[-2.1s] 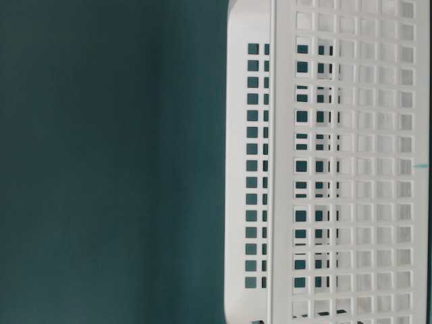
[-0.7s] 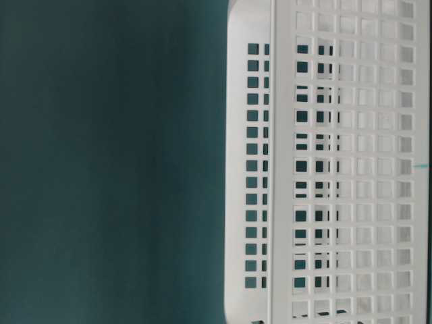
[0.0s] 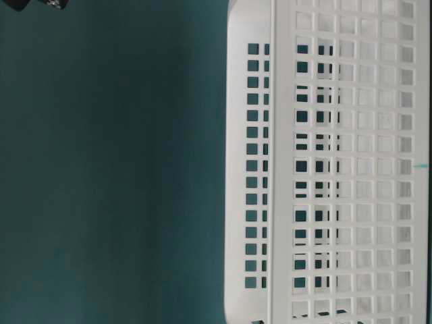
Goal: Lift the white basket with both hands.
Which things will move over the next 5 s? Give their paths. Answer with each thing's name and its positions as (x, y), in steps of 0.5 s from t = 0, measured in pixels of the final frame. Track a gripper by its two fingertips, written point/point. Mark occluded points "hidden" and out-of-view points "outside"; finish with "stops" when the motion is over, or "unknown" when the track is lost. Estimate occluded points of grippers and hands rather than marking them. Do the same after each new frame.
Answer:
white plastic basket: (328, 162) (328, 162) (328, 162) (328, 162) (328, 162) (328, 161) (328, 160) (327, 161) (301, 161) (166, 160) (44, 159)
left gripper: outside outside outside (273, 304)/(274, 308) (303, 298)/(302, 302) (317, 312)/(311, 314) (327, 323)/(317, 323) (327, 323)/(317, 323) (298, 323)/(288, 323) (189, 323)/(175, 323) outside
right gripper: outside (177, 0)/(177, 0) (227, 6)/(226, 5) (280, 20)/(279, 16) (318, 23)/(316, 19) (325, 12)/(320, 8) (331, 4)/(323, 0) (331, 6)/(323, 0) (305, 6)/(296, 0) (178, 5)/(169, 0) (99, 4)/(89, 0)

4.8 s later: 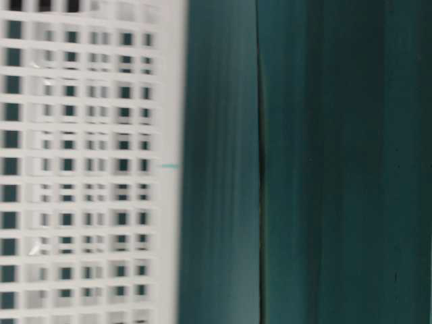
white plastic basket: (73, 163) (0, 154) hidden hidden hidden hidden (37, 163) (130, 165) (231, 169) (281, 167) (297, 166)
left gripper: outside outside outside outside outside outside outside outside (223, 323)/(211, 323) (276, 323)/(263, 323) (292, 323)/(280, 323)
right gripper: (99, 4)/(89, 0) outside outside outside outside outside outside (137, 3)/(128, 0) (234, 11)/(236, 0) (285, 1)/(280, 0) (303, 1)/(296, 0)

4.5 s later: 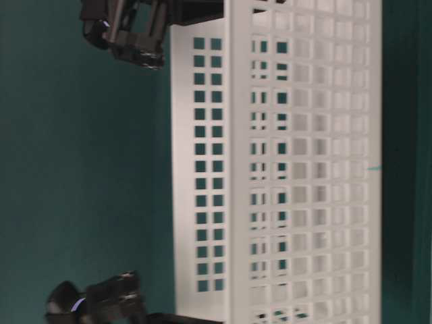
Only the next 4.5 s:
white plastic basket: (281, 167) (296, 166) (312, 166) (325, 166) (327, 166) (326, 164) (323, 161) (334, 162) stops
left gripper: (275, 323)/(263, 323) (292, 323)/(280, 323) (309, 323)/(297, 323) (323, 323)/(311, 323) (324, 323)/(314, 323) (320, 315)/(314, 317) (313, 299)/(313, 304) (300, 313)/(300, 317) outside outside
right gripper: (285, 1)/(279, 0) (303, 1)/(296, 0) (320, 1)/(313, 0) (334, 5)/(327, 4) (331, 29)/(330, 24) (329, 42)/(330, 36) (329, 46)/(329, 42) (318, 41)/(318, 37) (245, 23)/(245, 18) (93, 27)/(92, 22)

